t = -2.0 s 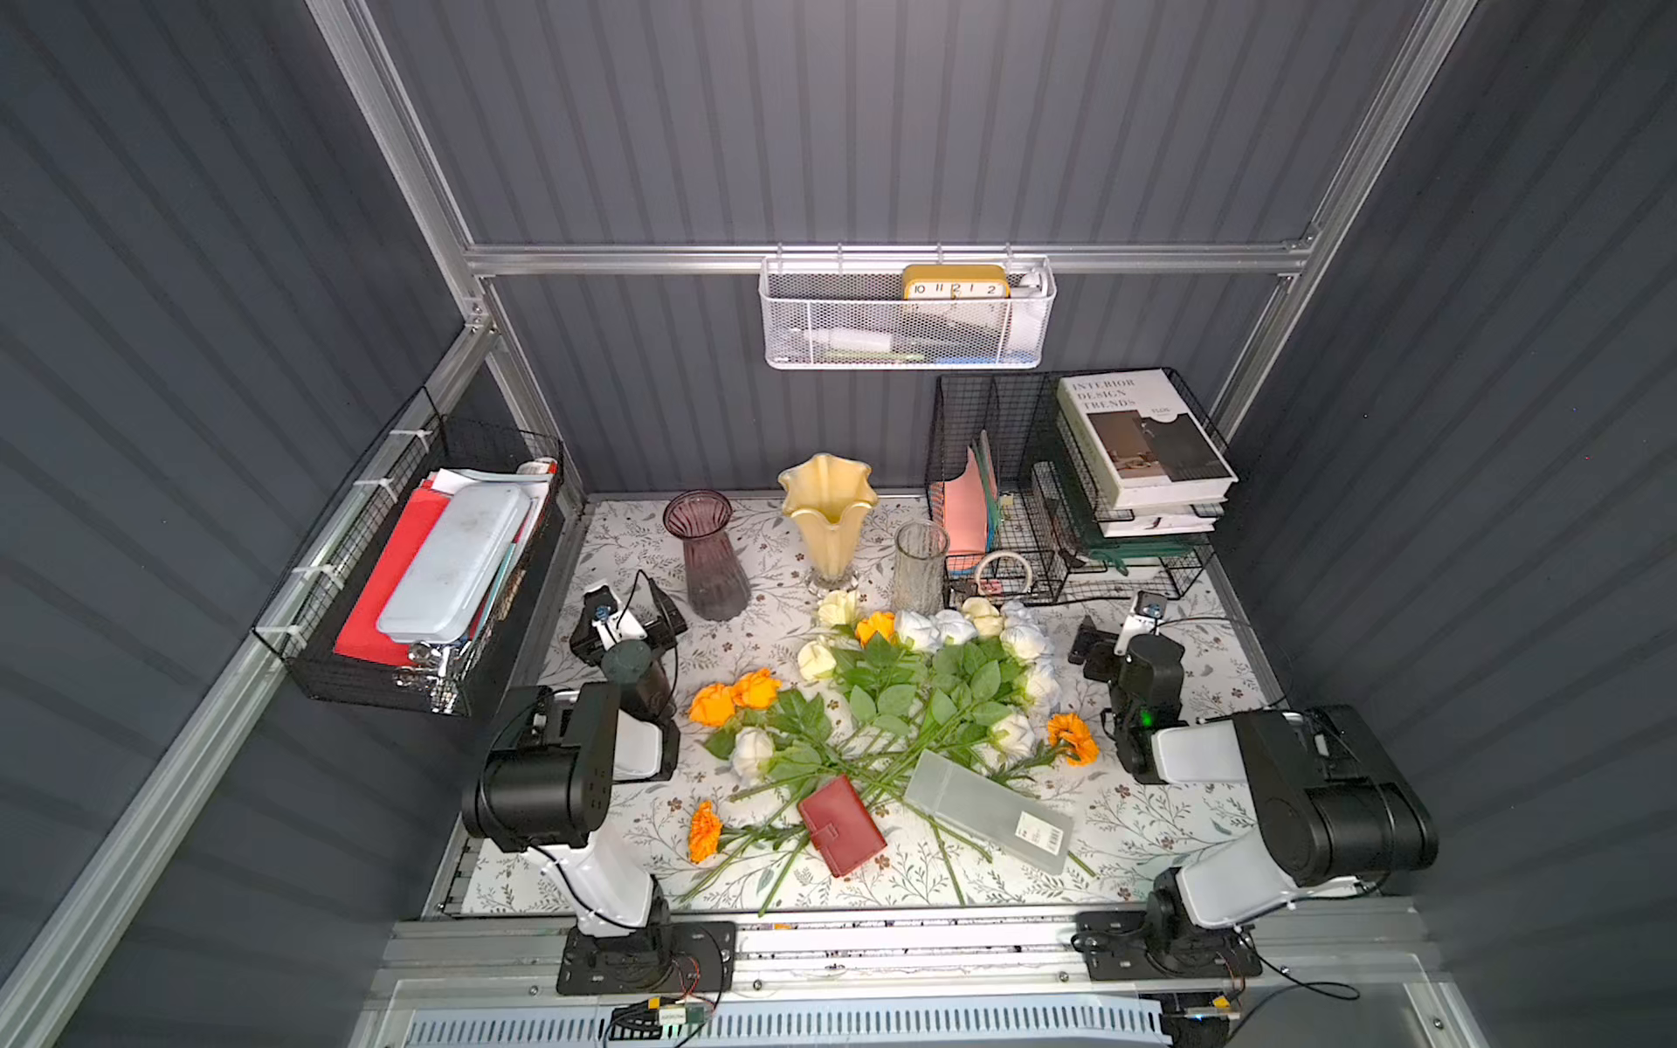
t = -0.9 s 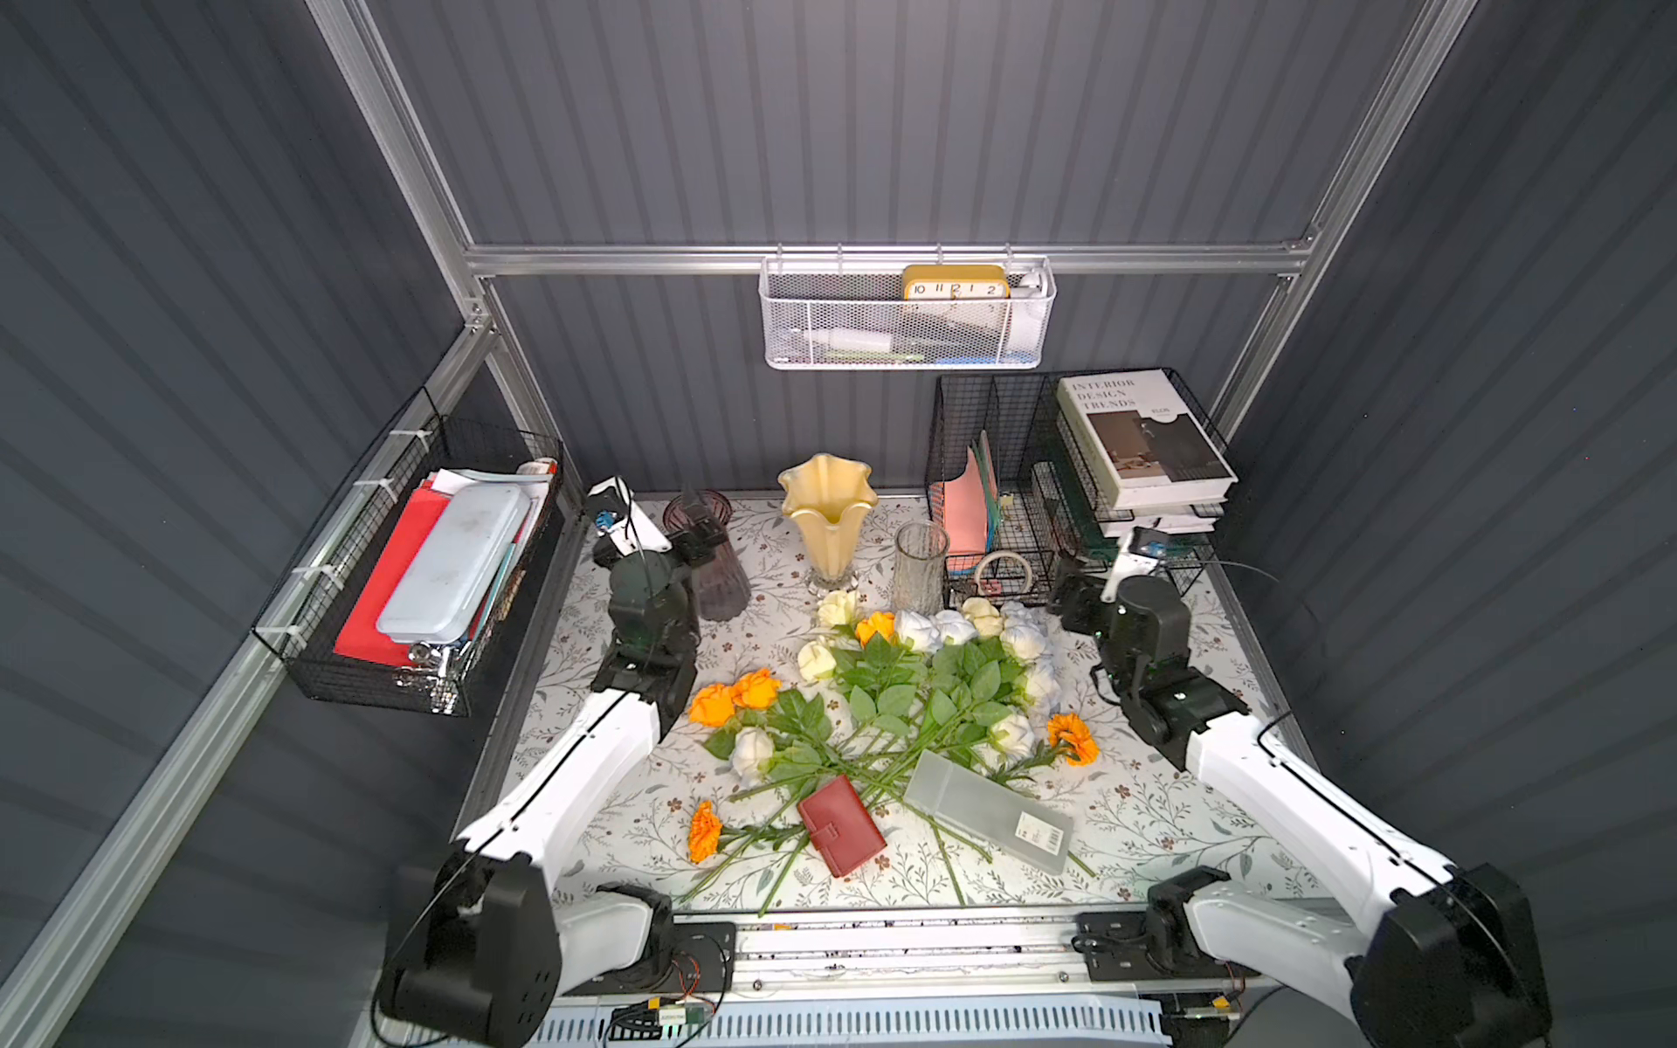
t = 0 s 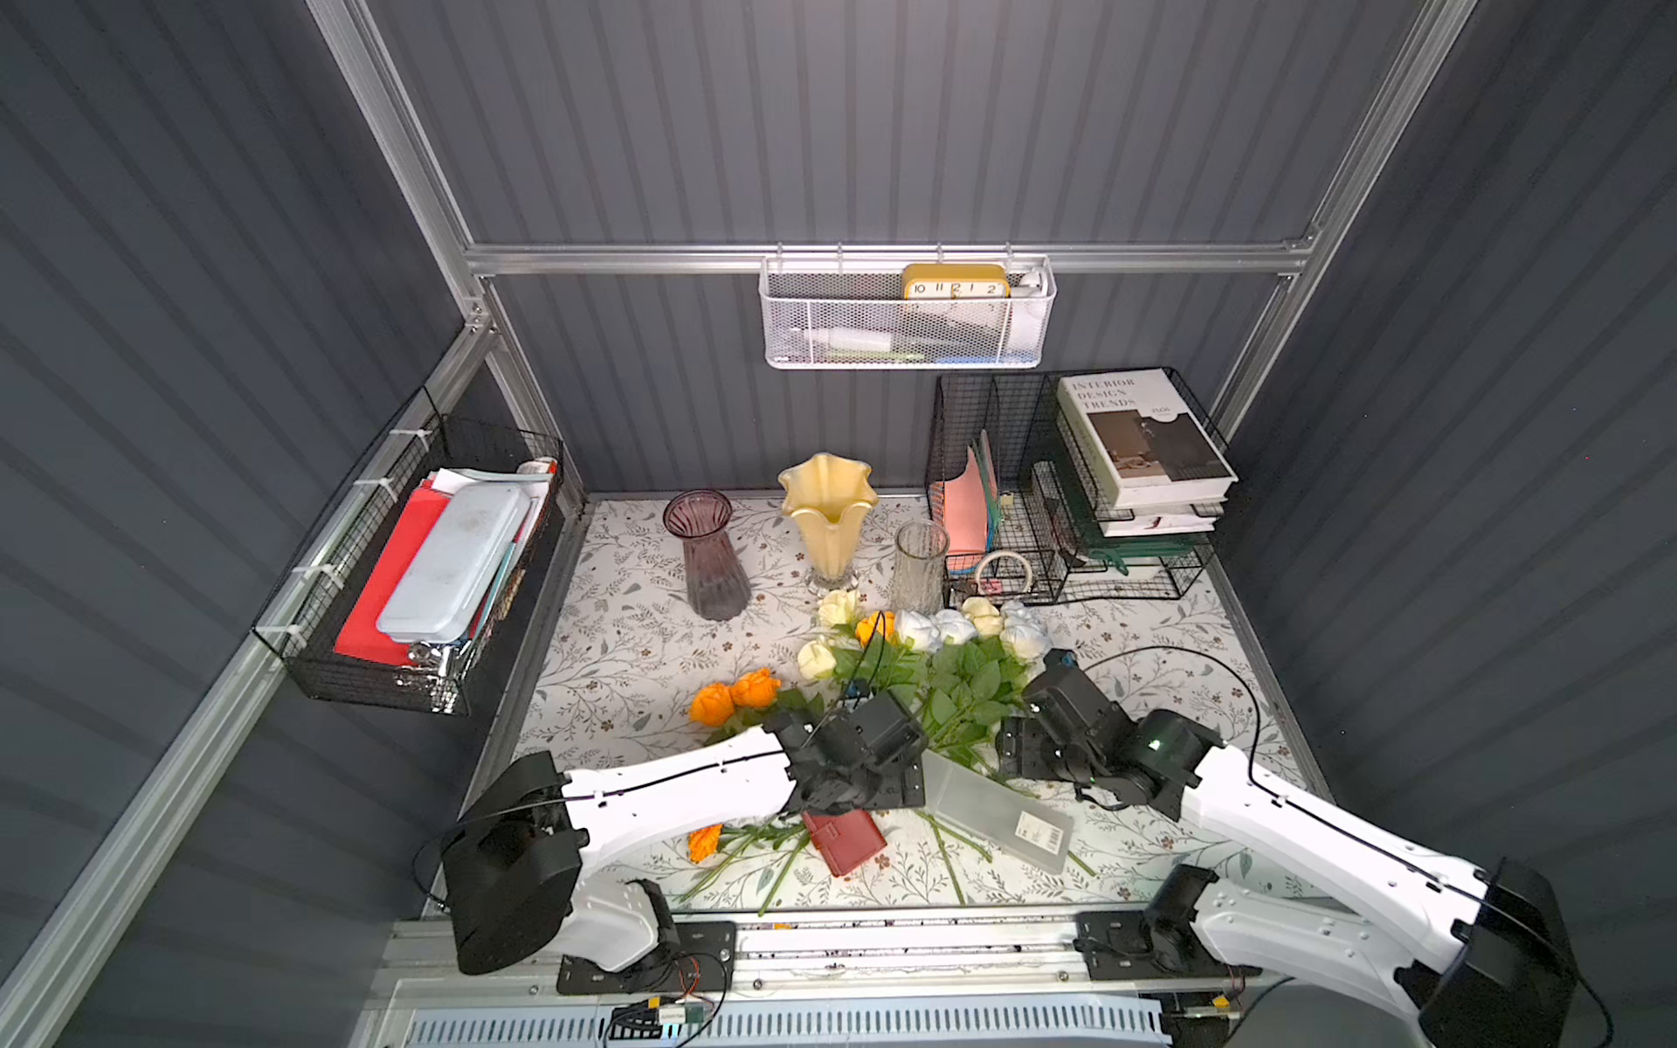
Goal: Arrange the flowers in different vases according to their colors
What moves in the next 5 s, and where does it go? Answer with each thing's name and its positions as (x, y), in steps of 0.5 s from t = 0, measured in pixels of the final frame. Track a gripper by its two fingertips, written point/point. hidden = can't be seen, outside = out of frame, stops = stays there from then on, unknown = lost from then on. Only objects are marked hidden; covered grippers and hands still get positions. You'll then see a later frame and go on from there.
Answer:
red wallet: (841, 825) (841, 825) (849, 833) (853, 824) (864, 796) (874, 763) hidden hidden hidden hidden (660, 576)
grey translucent case: (988, 810) (988, 810) (993, 812) (992, 813) (992, 812) (995, 805) (1017, 771) (1157, 701) (1212, 704) stops
robot's left gripper: (845, 783)/(913, 779) (834, 806)/(898, 804) (855, 817)/(873, 817) (863, 813)/(867, 813) (876, 780)/(879, 780) (882, 750)/(885, 750) (846, 624)/(849, 623) (617, 528)/(619, 526) (587, 559)/(589, 558) (588, 543)/(608, 532) (568, 553)/(622, 523)
robot's right gripper: (997, 742)/(1055, 743) (980, 746)/(1037, 744) (961, 755)/(1016, 744) (945, 810)/(994, 763) (952, 821)/(979, 754) (953, 817)/(974, 758) (963, 760)/(986, 713) (1117, 626)/(1171, 614) (1204, 655)/(1270, 664) (1165, 620)/(1238, 634) (1123, 614)/(1195, 623)

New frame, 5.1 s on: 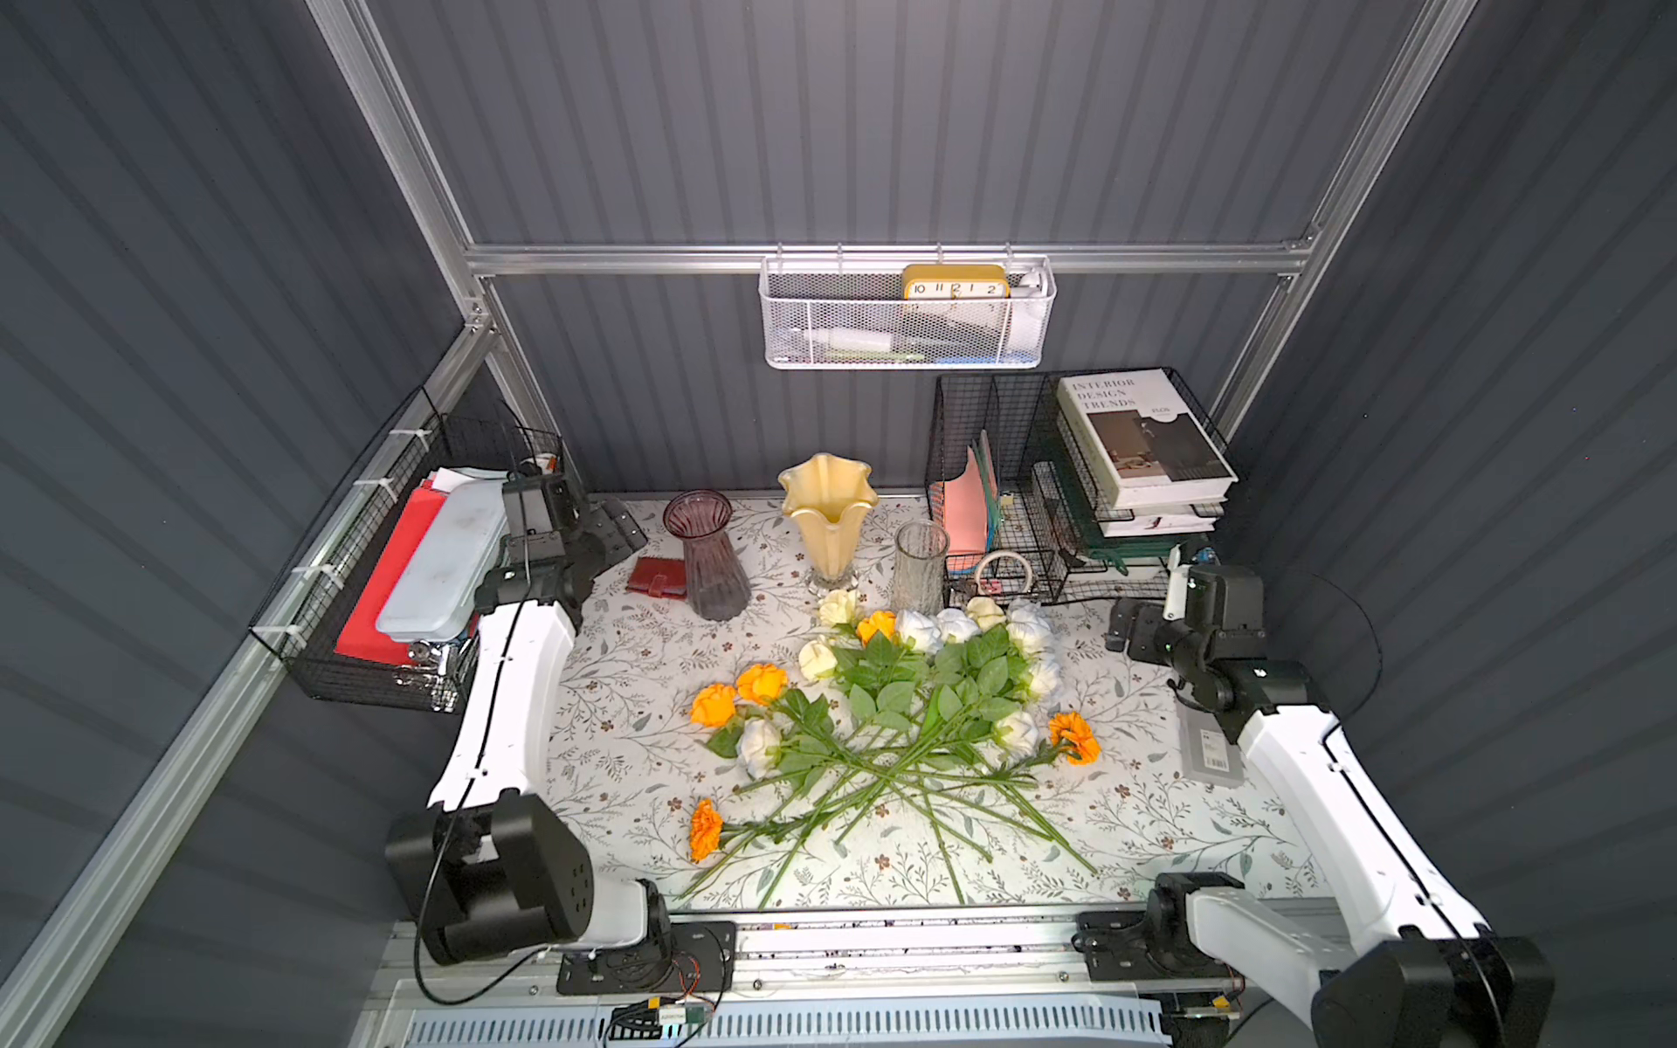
white rose: (949, 707) (949, 707) (949, 707) (949, 707) (949, 707) (949, 707) (949, 707) (949, 707) (949, 707) (954, 685) (967, 629)
white rose: (954, 728) (954, 728) (954, 728) (954, 728) (954, 728) (954, 728) (954, 728) (954, 728) (954, 728) (961, 707) (975, 642)
robot's left gripper: (568, 554)/(623, 522) (598, 531)/(665, 505) (782, 610)/(838, 617) (898, 696)/(949, 710) (922, 720)/(950, 733) (930, 721)/(952, 733) (920, 710)/(938, 720) (924, 715)/(942, 726) (926, 722)/(942, 732) (946, 707)/(949, 709) (944, 659)/(947, 661)
robot's right gripper: (1112, 613)/(1183, 621) (1003, 664)/(1064, 660) (1012, 692)/(1069, 702) (1036, 683)/(1093, 699) (1042, 690)/(1090, 705) (1041, 695)/(1086, 710) stops

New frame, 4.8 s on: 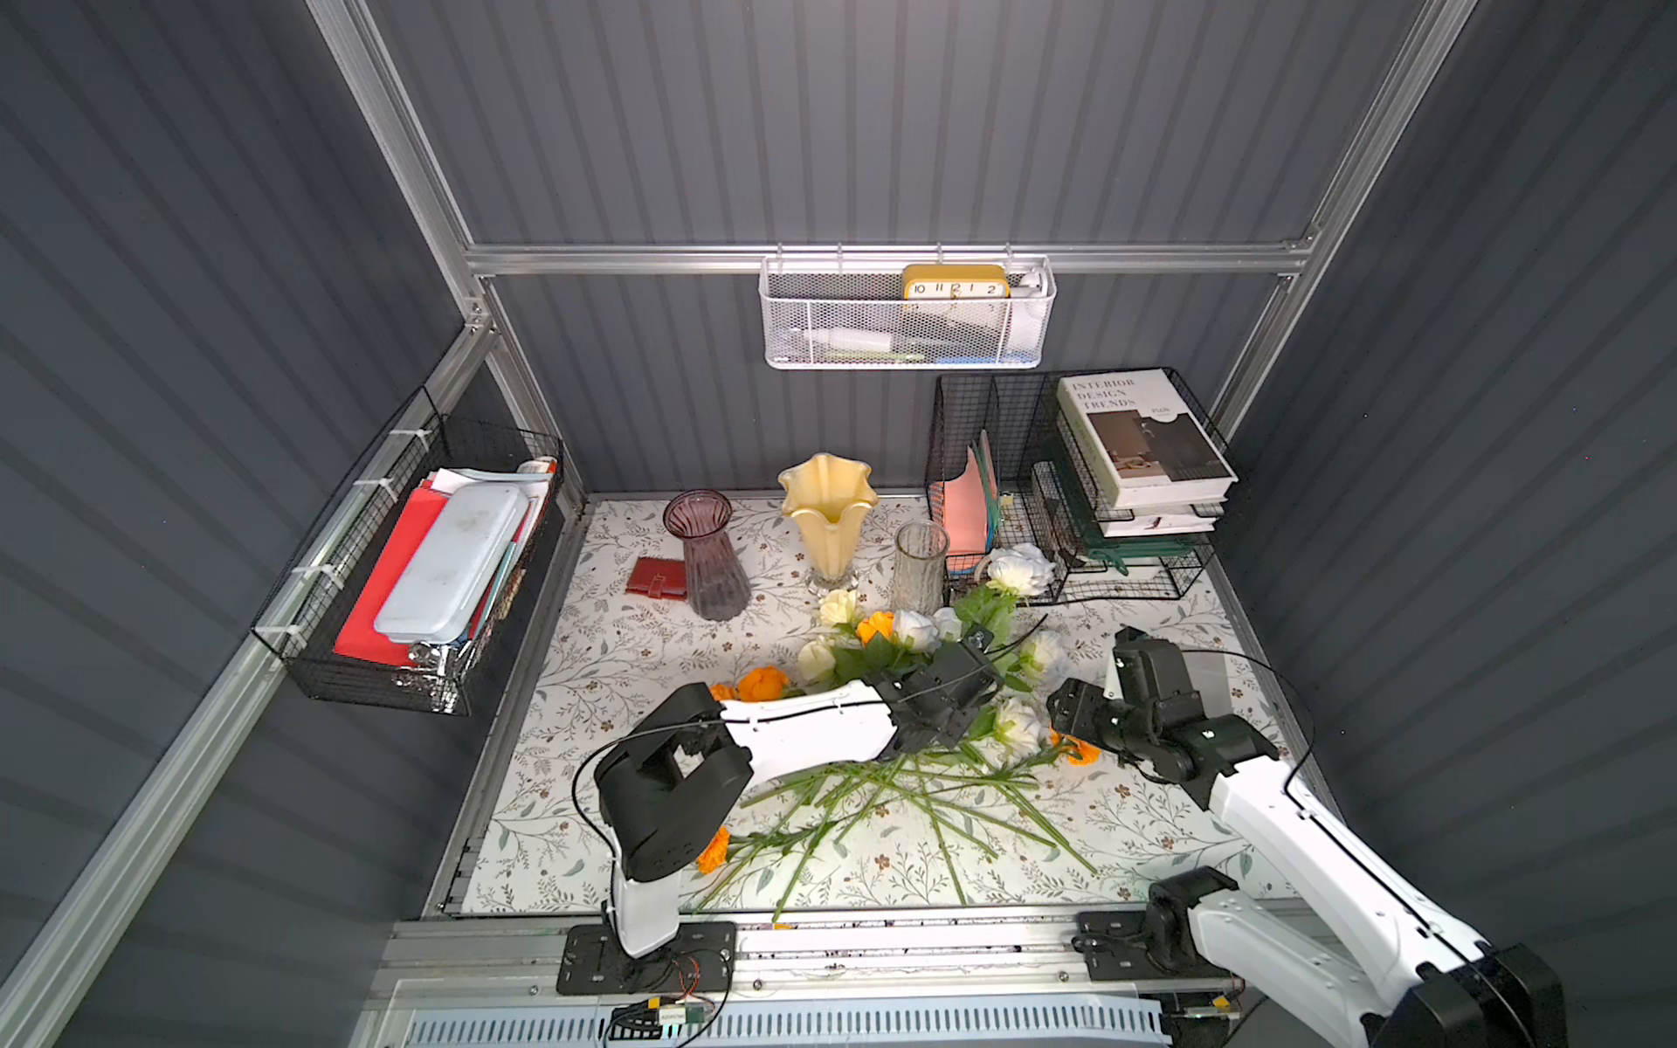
white rose: (959, 665) (983, 555) (998, 532) (1008, 483) (955, 351) (969, 499) stops
white rose: (967, 689) (990, 548) (1009, 519) (1027, 454) (991, 299) (993, 459) (993, 472) (989, 472) (988, 474) (970, 472) (993, 476)
white rose: (925, 700) (946, 660) (949, 652) stops
robot's left gripper: (943, 688)/(945, 690) (959, 582)/(962, 584) (972, 567)/(975, 569) (990, 534)/(993, 536) (948, 416)/(952, 419) (965, 550)/(968, 552) (970, 559)/(973, 561) (966, 558)/(969, 560) stops
robot's right gripper: (1049, 701)/(1092, 714) (1048, 700)/(1090, 713) (1045, 705)/(1087, 719) (1031, 689)/(1070, 700) (1005, 683)/(1043, 689) (968, 644)/(1002, 631) (935, 662)/(961, 638) (957, 671)/(984, 642) (930, 662)/(951, 640) (935, 646)/(937, 643) (950, 638)/(951, 636)

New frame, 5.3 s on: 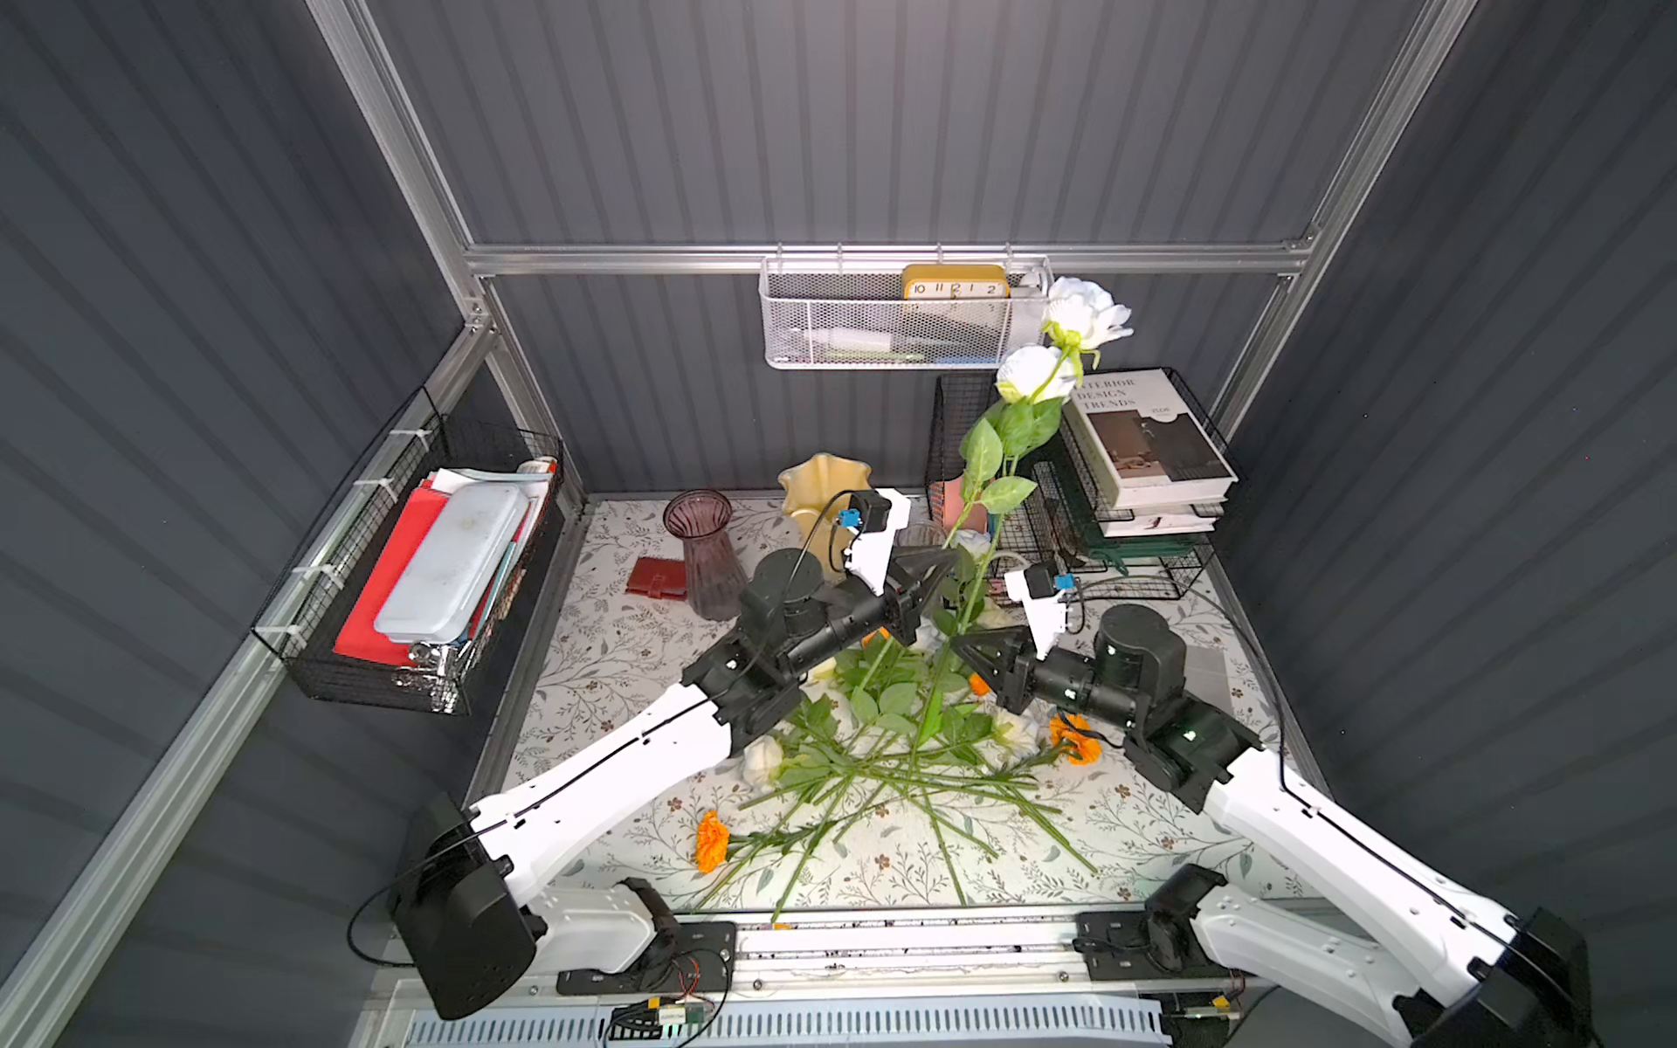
white rose: (975, 511) (893, 430) (824, 330) (842, 319) (861, 356) (877, 372) (893, 373) (905, 375) (905, 437) (906, 485) (908, 484)
white rose: (1009, 479) (1031, 447) (1020, 396) (969, 372) (957, 375) (961, 421) (966, 491) stops
robot's left gripper: (951, 551)/(953, 552) (899, 502)/(902, 504) (839, 380)/(842, 381) (851, 386)/(853, 388) (880, 421)/(882, 422) (895, 427)/(897, 428) (908, 420)/(909, 421) (922, 426)/(923, 427) (917, 423)/(934, 436) (910, 457)/(953, 482) (868, 526)/(920, 542)
robot's right gripper: (954, 639)/(955, 638) (991, 613)/(993, 611) (962, 571)/(964, 570) (924, 512)/(926, 511) (925, 508)/(927, 508) (920, 529)/(928, 525) (919, 531)/(943, 521) (922, 544)/(953, 529) (926, 558)/(959, 541) (939, 588)/(973, 571) (965, 655)/(998, 646)

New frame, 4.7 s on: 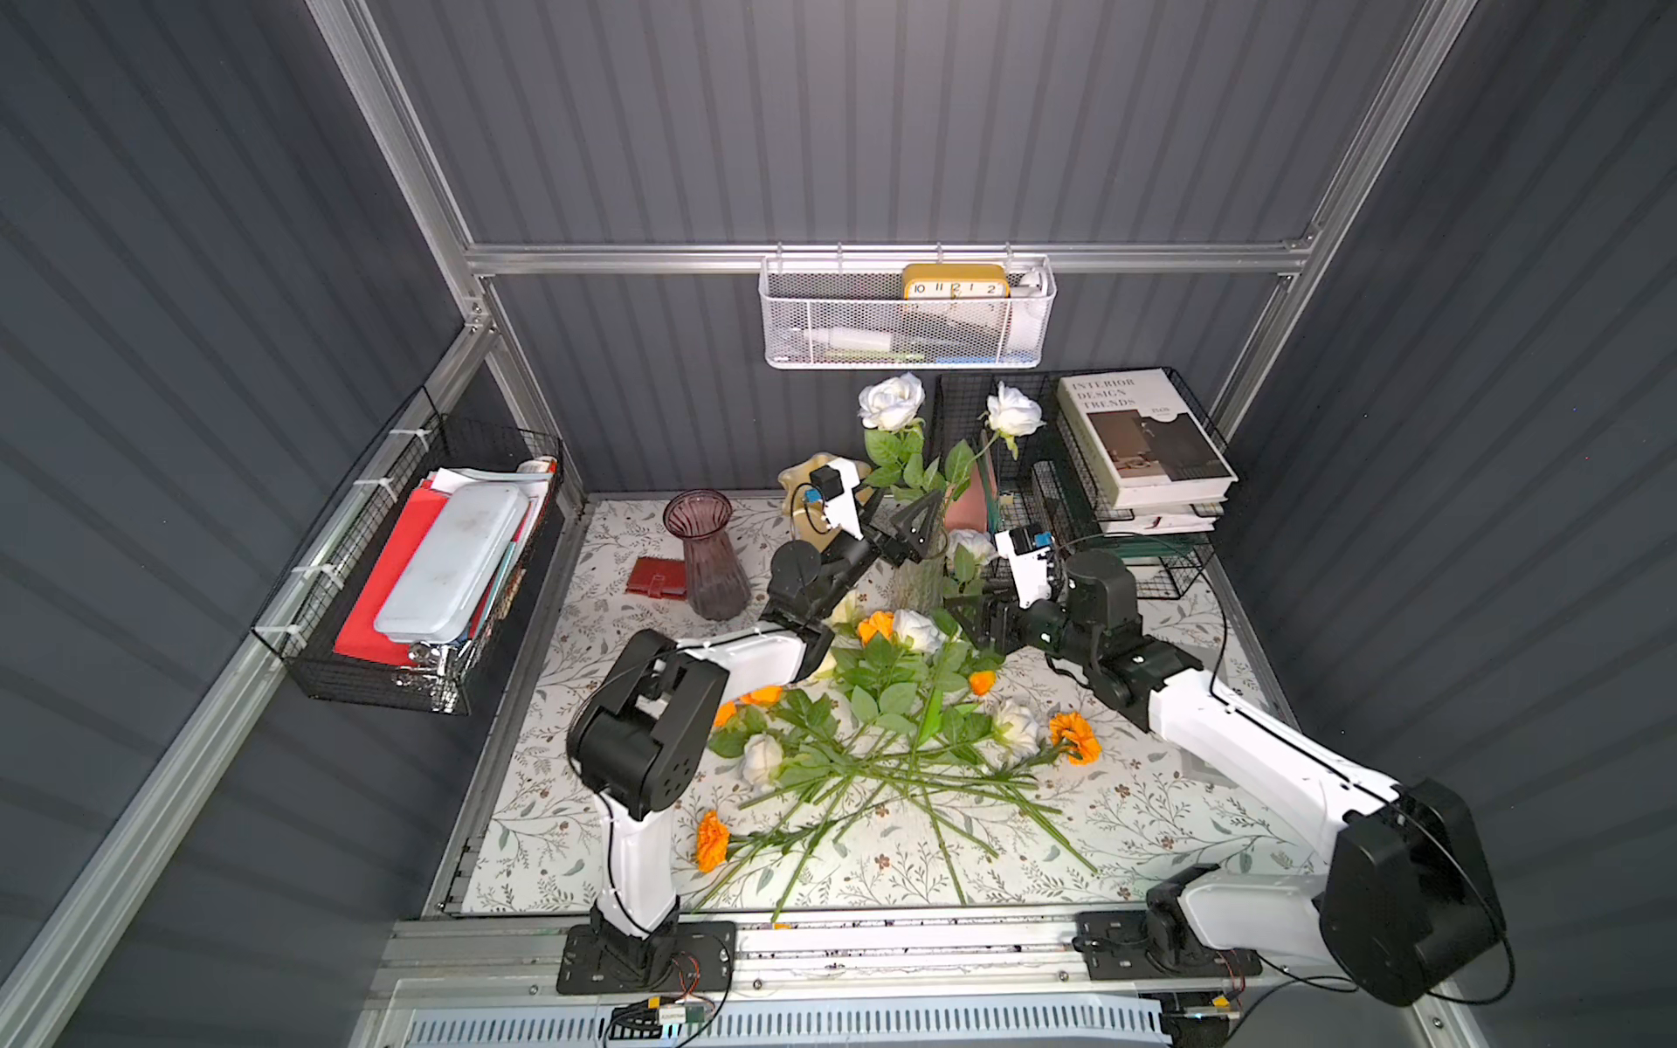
white rose: (951, 647) (951, 647) (951, 647) (951, 630) (960, 554) (974, 439) (955, 428) (913, 486) (900, 489) stops
robot's left gripper: (893, 474)/(939, 495) (859, 565)/(913, 581) (824, 610)/(879, 624) (797, 628)/(853, 641) (798, 635)/(855, 647) (804, 638)/(861, 651) (810, 646)/(865, 659) (804, 645)/(860, 656) (812, 645)/(867, 661) (900, 676)/(962, 703) (821, 630)/(882, 631)
robot's right gripper: (948, 605)/(981, 589) (960, 682)/(989, 681) (938, 673)/(952, 679) (935, 660)/(936, 661) (981, 613)/(982, 613) (987, 484)/(988, 484) (934, 425)/(936, 425) (917, 488)/(959, 473) (955, 630)/(990, 621) (996, 715)/(1027, 713) (901, 820)/(925, 789)

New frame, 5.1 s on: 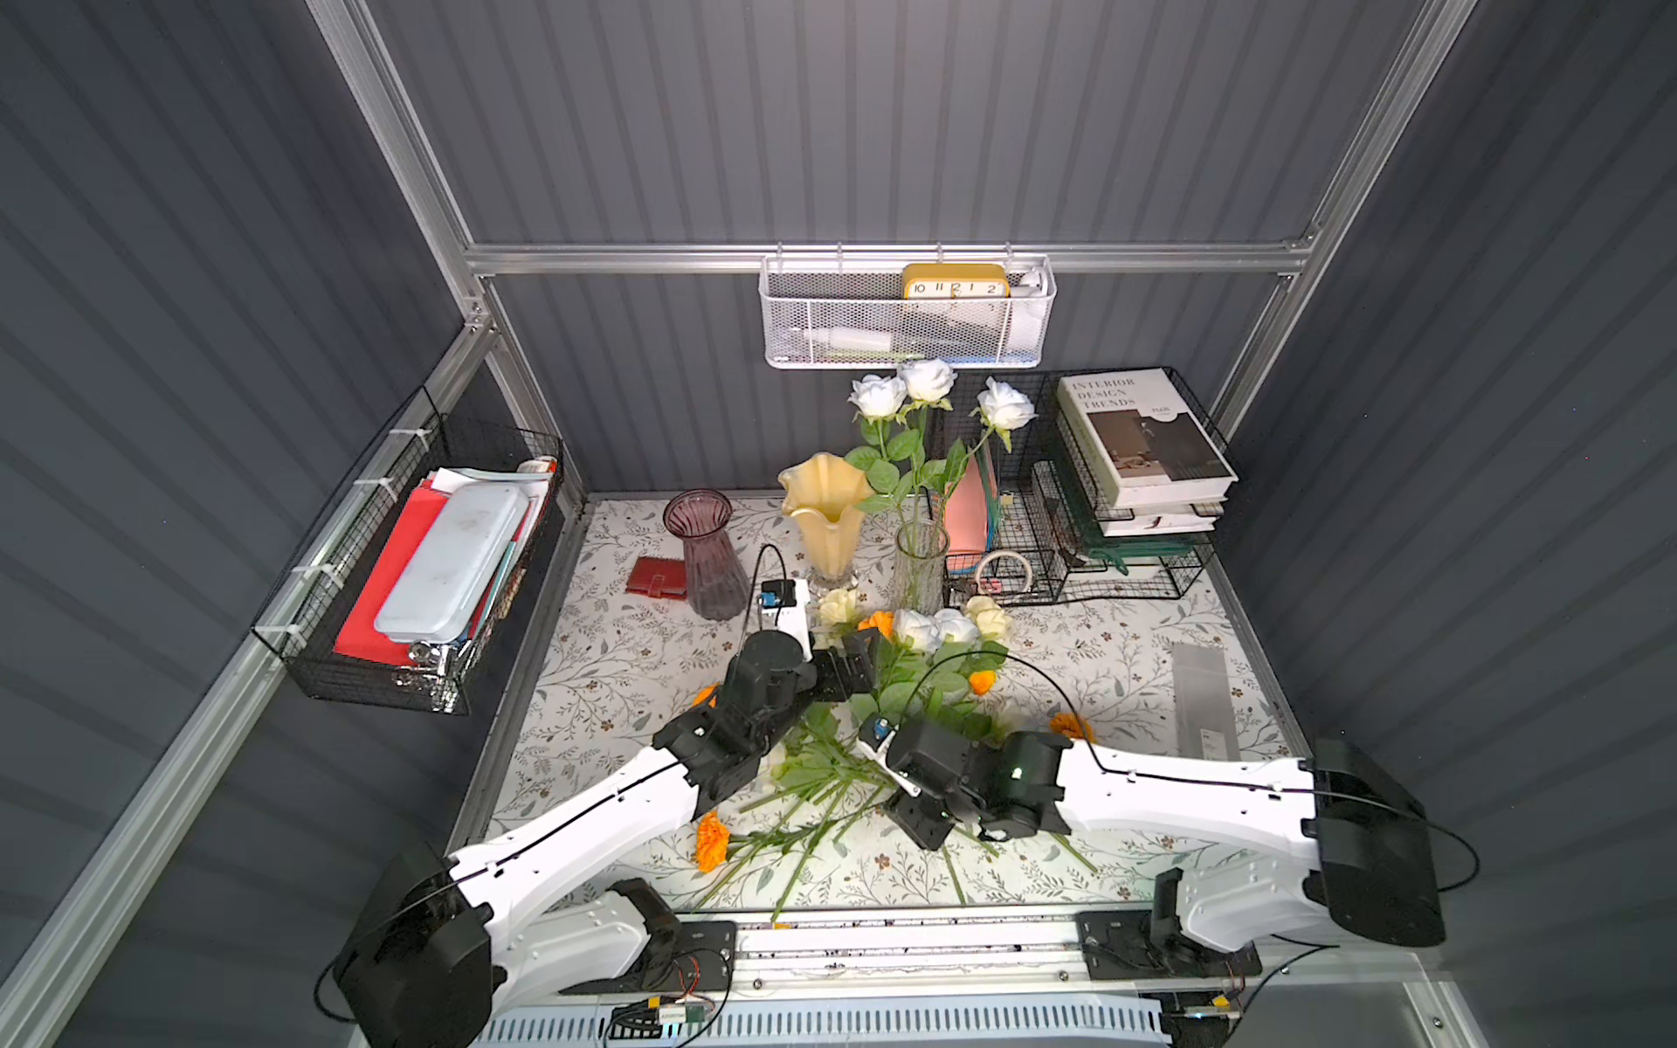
white rose: (865, 770) (865, 770) (865, 770) (865, 770) (865, 770) (867, 768) (853, 740) (848, 704) (833, 637) (870, 375) (912, 372)
robot's left gripper: (812, 633)/(873, 632) (795, 632)/(855, 629) (789, 636)/(849, 633) (787, 636)/(847, 632) (786, 637)/(846, 634) (784, 636)/(844, 632) (780, 636)/(840, 631) (752, 622)/(814, 612) (685, 607)/(748, 585) (662, 609)/(723, 584) (691, 611)/(754, 591)
robot's right gripper: (889, 812)/(910, 781) (867, 799)/(875, 782) (859, 801)/(866, 786) (856, 775)/(864, 761) (855, 785)/(863, 772) (862, 782)/(867, 775) (870, 747)/(872, 744) (845, 703)/(847, 700) (826, 637)/(829, 634) (862, 399)/(866, 397) (912, 361)/(915, 360)

